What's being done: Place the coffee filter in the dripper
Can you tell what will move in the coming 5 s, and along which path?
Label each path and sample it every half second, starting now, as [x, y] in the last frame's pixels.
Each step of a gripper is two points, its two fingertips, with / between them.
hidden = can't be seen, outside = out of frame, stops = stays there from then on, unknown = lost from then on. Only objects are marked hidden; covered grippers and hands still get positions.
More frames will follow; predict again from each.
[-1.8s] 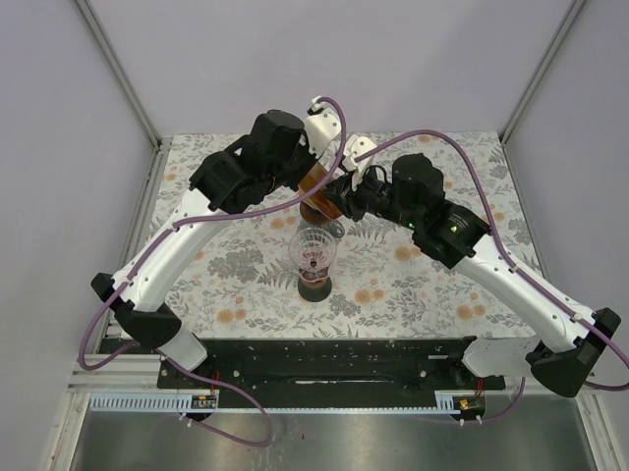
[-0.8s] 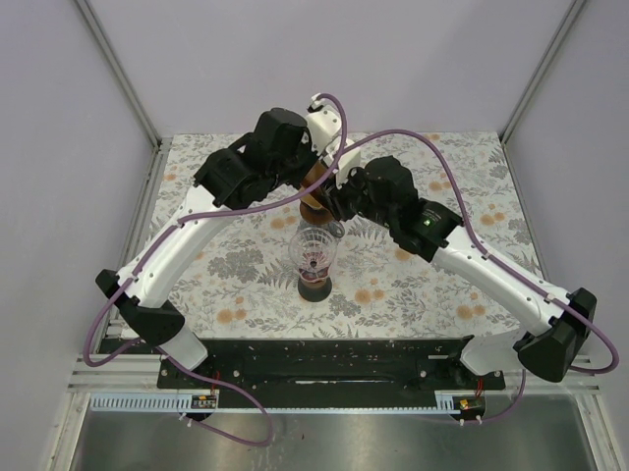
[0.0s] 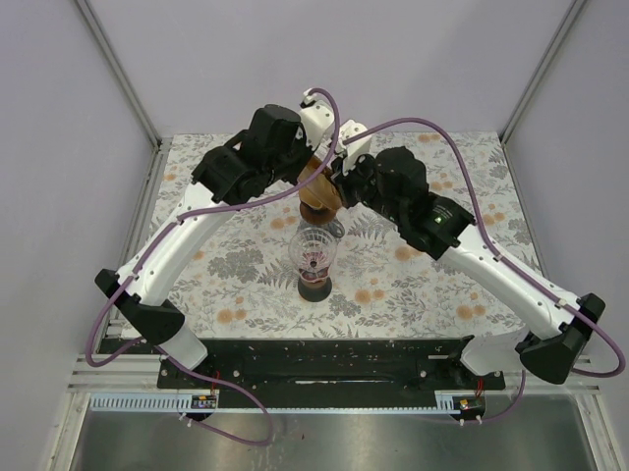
brown paper coffee filter: [318, 183] [317, 172] [313, 166] [305, 174] [299, 189] [299, 201] [299, 214] [301, 223] [302, 228] [303, 234] [306, 239]
orange and black coffee filter box: [304, 171] [287, 154] [266, 152] [245, 181] [248, 201] [248, 201] [248, 201] [248, 201] [248, 201] hidden hidden
robot's left gripper: [297, 158]/[297, 159] [285, 151]/[285, 151] [234, 127]/[234, 127] [215, 178]/[215, 178] [219, 197]/[225, 196] [210, 187]/[236, 185] [241, 161]/[262, 178] [279, 199]/[286, 217] [292, 222]/[292, 222] [294, 233]/[294, 233] [296, 237]/[296, 237]
robot's right gripper: [327, 173]/[327, 173] [336, 171]/[336, 171] [338, 170]/[338, 170] [325, 180]/[325, 180] [316, 189]/[316, 189] [314, 205]/[314, 205] [317, 214]/[317, 214] [314, 219]/[314, 219] [315, 220]/[318, 212] [320, 211]/[322, 207] [312, 226]/[312, 226]

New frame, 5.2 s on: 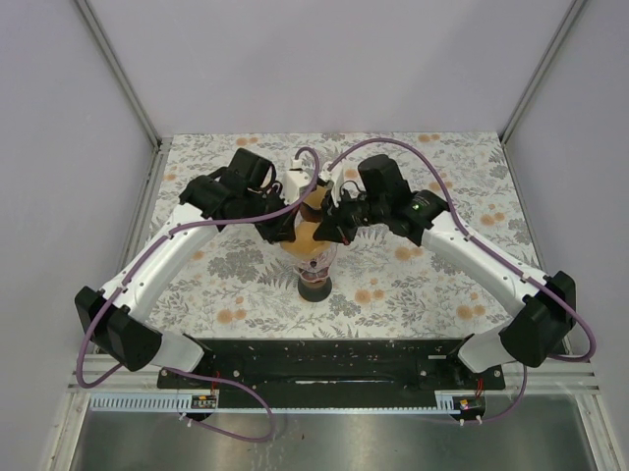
brown paper coffee filter: [307, 240] [307, 243] [307, 245] stops
robot's left gripper: [295, 238]/[295, 238] [285, 239]/[291, 245] [276, 232]/[290, 246] [272, 214]/[289, 231] [256, 195]/[277, 208] [244, 205]/[269, 208] [253, 224]/[272, 224] [258, 232]/[275, 230] stops
robot's right gripper: [314, 237]/[314, 237] [313, 239]/[313, 239] [307, 234]/[307, 234] [306, 242]/[306, 242] [309, 254]/[309, 254] [310, 263]/[310, 263] [307, 261]/[307, 261] [309, 260]/[309, 260] [305, 259]/[308, 253] [305, 258]/[311, 244] [307, 254]/[312, 243]

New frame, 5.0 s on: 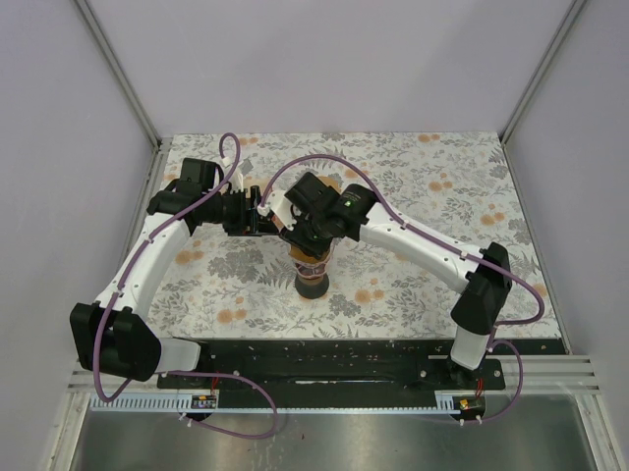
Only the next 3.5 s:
robot's left gripper: [263, 233]/[278, 231] [263, 233]/[278, 232] [266, 220]/[282, 222] [270, 213]/[287, 219] [183, 190]/[215, 187] [160, 237]/[192, 226] [185, 233]/[216, 227] [193, 225]/[225, 223]
robot's right gripper: [307, 254]/[312, 244] [306, 253]/[312, 240] [309, 235]/[319, 220] [342, 208]/[359, 197] [417, 182]/[449, 186] [437, 202]/[469, 211] [444, 208]/[475, 217] [441, 219]/[471, 227]

